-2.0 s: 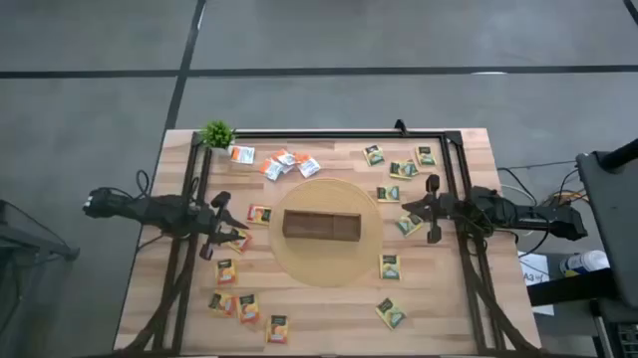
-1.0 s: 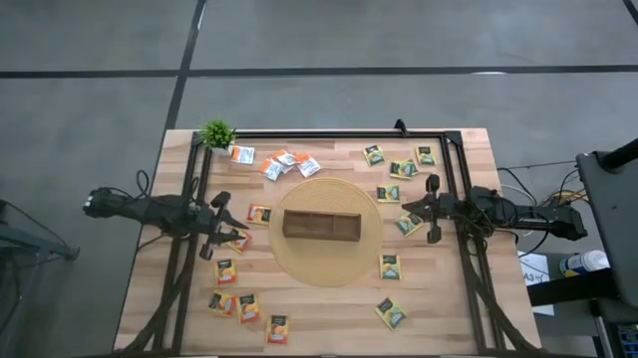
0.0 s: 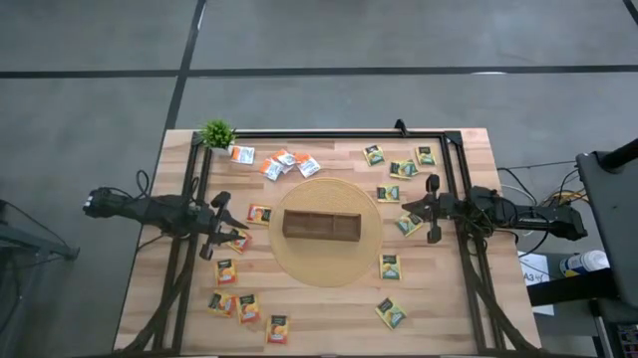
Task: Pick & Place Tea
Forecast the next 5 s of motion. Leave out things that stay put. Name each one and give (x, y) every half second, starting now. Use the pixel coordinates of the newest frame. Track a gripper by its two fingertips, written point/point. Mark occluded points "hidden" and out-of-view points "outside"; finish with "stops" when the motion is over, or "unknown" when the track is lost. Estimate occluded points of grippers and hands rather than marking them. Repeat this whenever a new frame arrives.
robot's left gripper: (247, 229)/(245, 237) (247, 229)/(245, 237) (247, 229)/(245, 237) (247, 229)/(245, 237) (247, 228)/(245, 236) (248, 205)/(248, 212) (222, 166)/(225, 173) (229, 197)/(226, 206) (262, 185)/(265, 192) (273, 208)/(277, 214) (262, 227)/(267, 232)

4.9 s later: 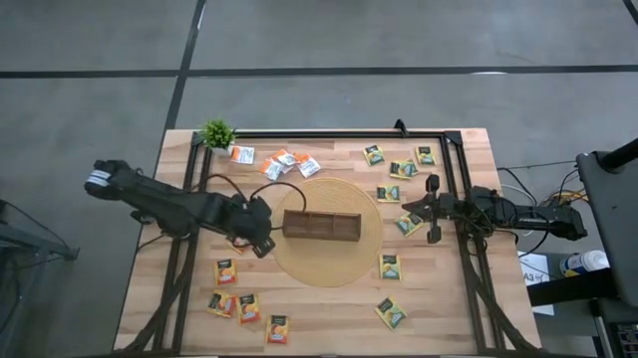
yellow and red tea bag: (238, 240) hidden hidden hidden hidden hidden (290, 210) (299, 211) (300, 213) stops
robot's left gripper: (265, 225)/(269, 231) (249, 237)/(255, 241) (249, 241)/(255, 246) (248, 242)/(254, 246) (254, 245)/(255, 245) (263, 230)/(264, 230) (289, 218)/(289, 218) (305, 216)/(305, 217) stops

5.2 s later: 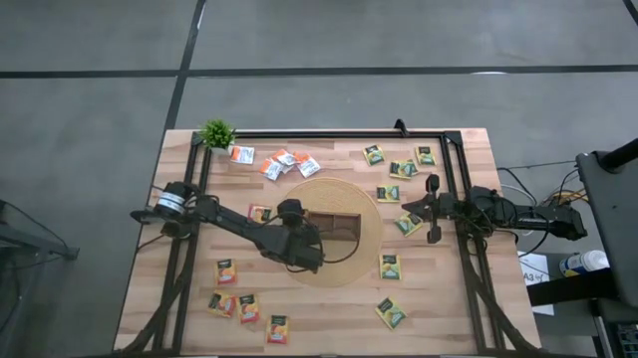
robot's left gripper: (303, 217)/(303, 220) (303, 220)/(304, 223) (296, 259)/(296, 263) (296, 293)/(296, 297) (292, 323)/(292, 328) (287, 335)/(287, 340) (282, 327)/(282, 336) (279, 326)/(279, 332) (278, 330)/(278, 330) (277, 326)/(277, 326) (269, 321)/(269, 321)

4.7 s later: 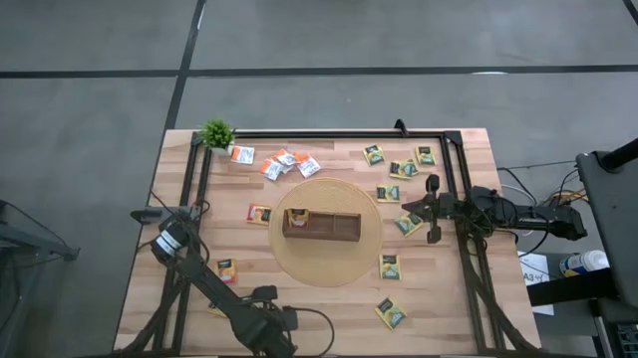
yellow and red tea bag: hidden hidden hidden hidden hidden hidden hidden (289, 258) (293, 243) (296, 226) (297, 220)
robot's left gripper: (275, 325)/(275, 326) (271, 322)/(271, 322) (278, 319)/(278, 320) (278, 313)/(280, 324) (274, 313)/(276, 324) (272, 316)/(273, 323) (273, 312)/(273, 312) (282, 265)/(282, 265) (299, 228)/(299, 228) (297, 213)/(297, 213) (296, 208)/(296, 208)

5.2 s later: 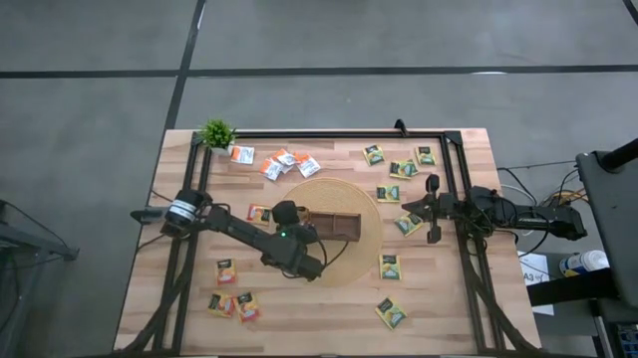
yellow and red tea bag: (246, 307) (246, 307) (246, 307) (246, 307) (246, 307) hidden hidden hidden hidden hidden (271, 276)
robot's left gripper: (297, 208)/(297, 208) (298, 211)/(298, 211) (298, 208)/(299, 212) (307, 215)/(310, 222) (312, 243)/(315, 252) (288, 295)/(290, 305) (267, 309)/(269, 319) (257, 310)/(259, 320) (251, 310)/(254, 318) (252, 313)/(253, 314) (278, 282)/(278, 283)

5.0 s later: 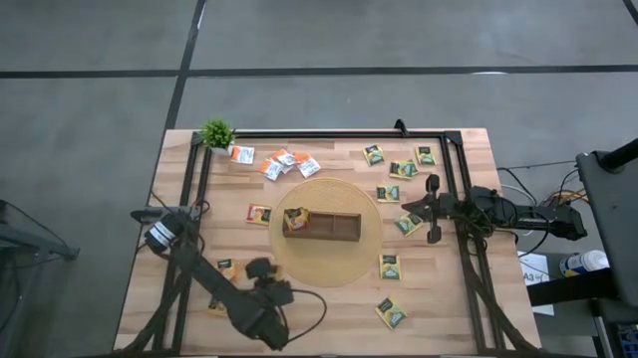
yellow and red tea bag: (271, 276) (288, 247) (301, 222) stops
robot's left gripper: (278, 282)/(278, 283) (299, 243)/(299, 244) (308, 226)/(308, 227) (303, 223)/(303, 224) (302, 219)/(303, 221) (301, 217)/(304, 224) (308, 220)/(311, 228) (304, 252)/(307, 262) (273, 288)/(278, 297) (254, 308)/(262, 315) (234, 313)/(244, 317)

